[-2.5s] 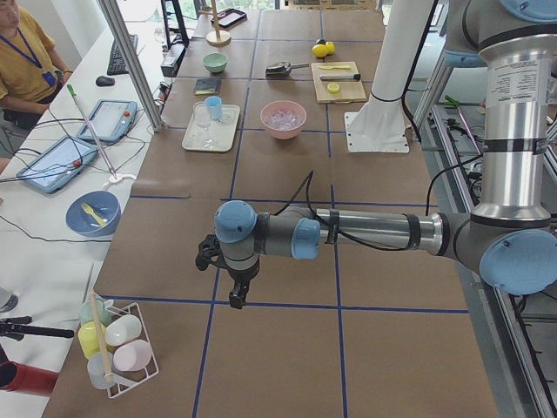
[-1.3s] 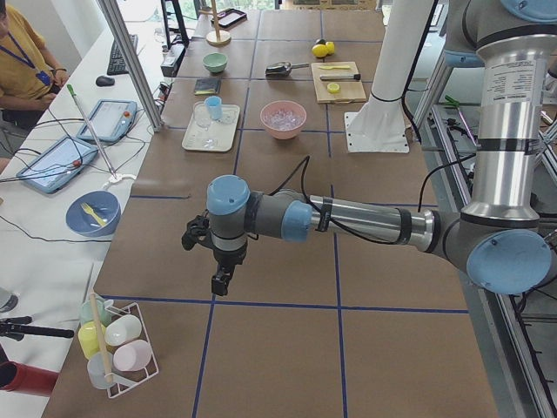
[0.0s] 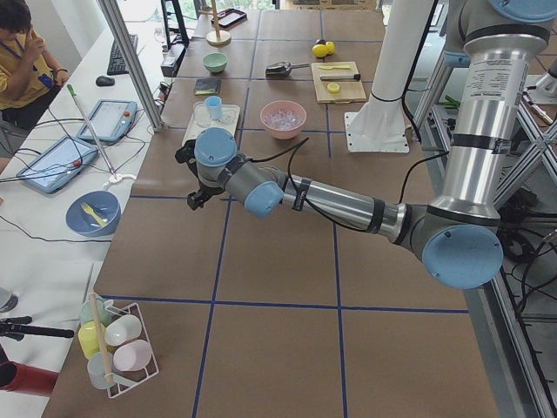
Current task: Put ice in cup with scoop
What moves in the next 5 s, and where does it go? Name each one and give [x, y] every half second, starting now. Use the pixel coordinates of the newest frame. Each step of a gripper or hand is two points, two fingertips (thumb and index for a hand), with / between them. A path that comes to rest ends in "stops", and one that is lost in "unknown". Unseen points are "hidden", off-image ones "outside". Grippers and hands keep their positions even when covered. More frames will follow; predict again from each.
hand on the left: [31, 37]/[33, 30] [21, 39]/[23, 32] [11, 41]/[14, 35] [23, 65]/[27, 63] [36, 90]/[40, 90] [45, 109]/[51, 112] [46, 109]/[51, 112] [47, 110]/[51, 112] [49, 106]/[54, 108] [54, 99]/[59, 99] [61, 77]/[67, 80]
hand on the right: [59, 77]/[58, 85] [60, 77]/[59, 85] [60, 77]/[59, 85] [63, 76]/[63, 83] [66, 75]/[66, 80] [68, 74]/[69, 78] [68, 74]/[68, 79] [68, 75]/[68, 79] [68, 74]/[67, 79] [67, 71]/[66, 78] [64, 57]/[65, 66]
robot's left gripper: [199, 206]/[223, 189] [225, 155]/[250, 146] [248, 126]/[270, 121] [265, 133]/[286, 132] [271, 144]/[291, 144] [273, 142]/[293, 143] stops
robot's right gripper: [277, 5]/outside [276, 5]/outside [276, 5]/outside [276, 5]/outside [276, 5]/outside [276, 6]/outside [277, 12]/[275, 5] [281, 23]/[279, 16] [287, 46]/[286, 39] [300, 62]/[299, 54] [305, 72]/[305, 63]

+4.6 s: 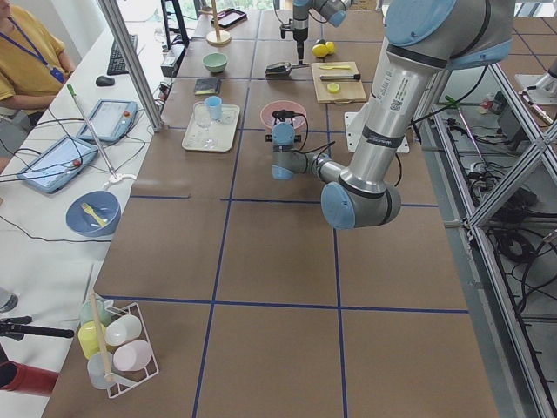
metal scoop: [283, 69] [283, 69] [281, 66] [279, 64] [277, 61] [278, 62] [278, 62] [281, 67] [286, 74] [292, 82] [294, 88]
hand on the left: [55, 97]/[60, 97] [63, 70]/[69, 73] [63, 70]/[69, 73] [62, 73]/[68, 75] [60, 75]/[66, 77] [51, 65]/[57, 67] [41, 55]/[48, 57] [34, 50]/[41, 52] [30, 49]/[37, 50] [25, 48]/[32, 49] [25, 47]/[31, 48]
hand on the right: [67, 71]/[66, 77] [63, 53]/[65, 61] [64, 54]/[65, 63] [66, 58]/[66, 67] [66, 61]/[66, 71] [59, 54]/[57, 63] [51, 48]/[47, 55] [44, 43]/[40, 50] [38, 42]/[34, 49] [33, 40]/[29, 47] [34, 39]/[29, 46]
robot's right gripper: [303, 65]/[302, 56] [305, 73]/[305, 64] [305, 74]/[305, 68] [303, 69]/[303, 67] [300, 65]/[299, 63] [299, 61]/[297, 59] [298, 59]/[295, 57] [301, 62]/[297, 60] [308, 62]/[305, 59] [312, 63]/[308, 60] [313, 69]/[310, 67]

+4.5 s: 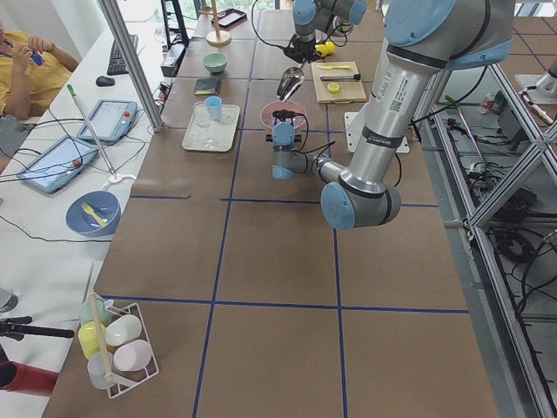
metal scoop: [292, 82] [294, 88] [297, 94] [297, 99] [295, 105] [293, 107] [292, 109] [291, 111] [289, 110] [288, 106] [287, 100]
robot's right gripper: [312, 63]/[308, 60] [313, 69]/[309, 67] [318, 70]/[314, 68] [317, 73]/[313, 71] [312, 82]/[308, 80] [310, 88]/[306, 86] [308, 92]/[304, 89] [307, 94]/[304, 92] [307, 97]/[303, 95] [307, 96]/[304, 94] [308, 91]/[304, 89]

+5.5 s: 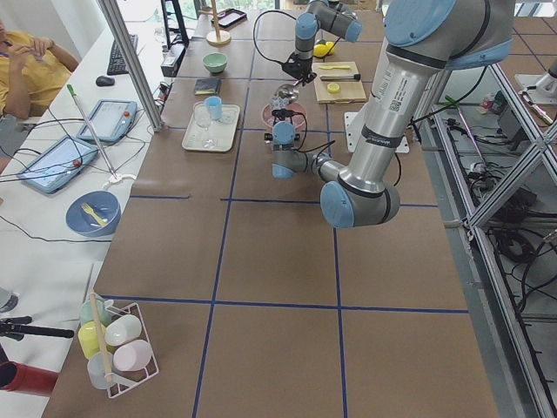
metal scoop: [285, 94] [276, 83] [263, 80] [250, 78] [236, 76] [231, 76] [228, 76] stops
hand on the right: [36, 41]/[33, 50] [36, 42]/[32, 50] [34, 41]/[30, 48] [33, 40]/[29, 46] [32, 39]/[27, 45] [32, 38]/[27, 45] [32, 38]/[28, 46] [34, 38]/[29, 45] [35, 37]/[31, 44] [37, 37]/[33, 42] [56, 36]/[51, 35]
robot's right gripper: [306, 86]/[302, 84] [298, 77]/[295, 75] [286, 67]/[283, 64] [272, 61]/[270, 58] [261, 67]/[258, 64] [258, 69]/[256, 66] [254, 65]/[252, 62] [254, 63]/[252, 60] [252, 60]/[250, 58] stops

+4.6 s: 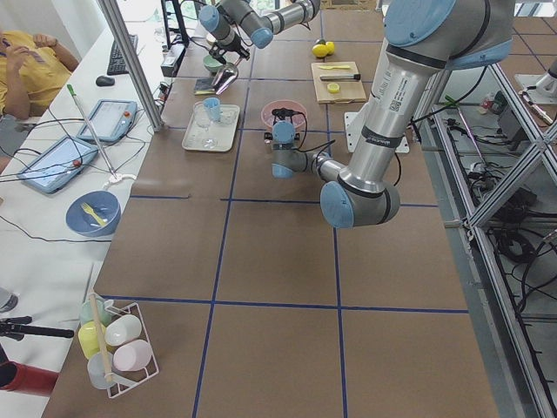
metal scoop: [226, 76] [226, 76] [221, 68] [230, 55] [244, 42] [258, 34] [271, 44] [279, 55] [283, 64] [283, 67] [279, 68]
hand on the right: [37, 37]/[33, 42] [63, 36]/[58, 33] [99, 26]/[102, 30] [101, 18]/[105, 21] [93, 11]/[93, 9] [88, 7]/[87, 1] [95, 9]/[100, 8] [88, 8]/[95, 5] [61, 8]/[63, 0] [33, 12]/[27, 1] [31, 19]/[25, 5]
robot's right gripper: [250, 59]/[248, 56] [250, 58]/[247, 56] [248, 54]/[245, 52] [250, 45]/[248, 43] [268, 38]/[267, 36] [286, 39]/[286, 36] [299, 47]/[298, 45] [304, 63]/[304, 61] [308, 70]/[308, 68] [308, 72]/[308, 69] [298, 75]/[298, 66]

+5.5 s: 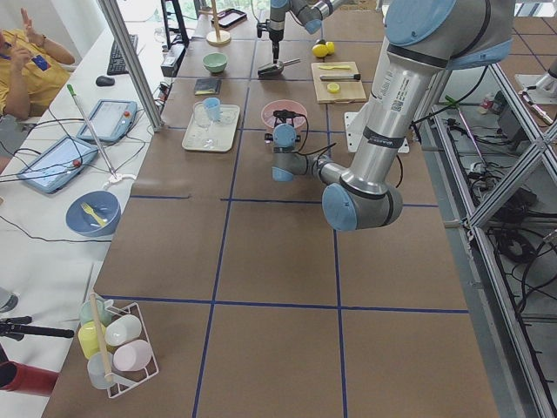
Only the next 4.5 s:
hand on the left: [24, 50]/[32, 54] [22, 47]/[30, 54] [20, 45]/[28, 54] [17, 48]/[25, 52] [17, 48]/[25, 54] [17, 49]/[25, 55] [16, 49]/[25, 56] [15, 48]/[23, 54] [13, 48]/[21, 53] [11, 48]/[19, 51]
hand on the right: [29, 25]/[23, 9] [25, 24]/[17, 12] [24, 22]/[13, 16] [26, 23]/[13, 24] [23, 29]/[12, 30] [21, 35]/[12, 37] [19, 41]/[11, 43] [20, 39]/[13, 42] stops
robot's left gripper: [272, 137]/[292, 139] [272, 137]/[291, 139] [271, 136]/[290, 138] [255, 136]/[275, 135] [224, 151]/[245, 148] [179, 194]/[203, 184] [185, 251]/[205, 228] [221, 291]/[237, 263] [229, 298]/[242, 269] [229, 300]/[241, 270]
robot's right gripper: [277, 64]/[276, 54] [269, 46]/[269, 37] [270, 17]/[268, 9] [281, 10]/[279, 2] [288, 11]/[286, 4] stops

